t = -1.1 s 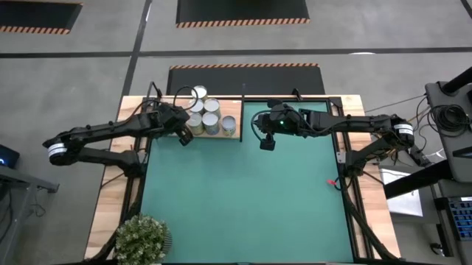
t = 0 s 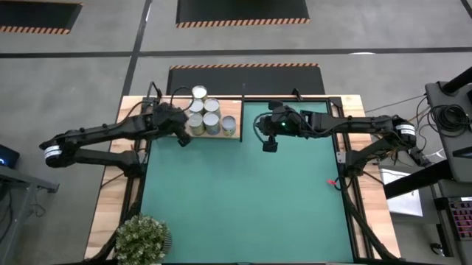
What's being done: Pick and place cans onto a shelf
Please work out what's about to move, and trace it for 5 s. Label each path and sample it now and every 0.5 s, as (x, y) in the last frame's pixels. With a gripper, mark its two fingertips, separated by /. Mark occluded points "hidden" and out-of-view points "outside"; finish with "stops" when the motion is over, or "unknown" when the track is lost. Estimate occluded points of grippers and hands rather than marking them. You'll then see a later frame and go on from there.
robot's left gripper: (186, 121)/(186, 121) (188, 128)/(188, 128) (180, 129)/(180, 129) (178, 131)/(178, 131) (178, 132)/(178, 132) (181, 134)/(181, 134) (186, 140)/(186, 140) stops
robot's right gripper: (253, 123)/(253, 123) (268, 130)/(268, 130) (284, 135)/(284, 135) (298, 136)/(298, 136) (306, 133)/(306, 133) (302, 136)/(302, 136) stops

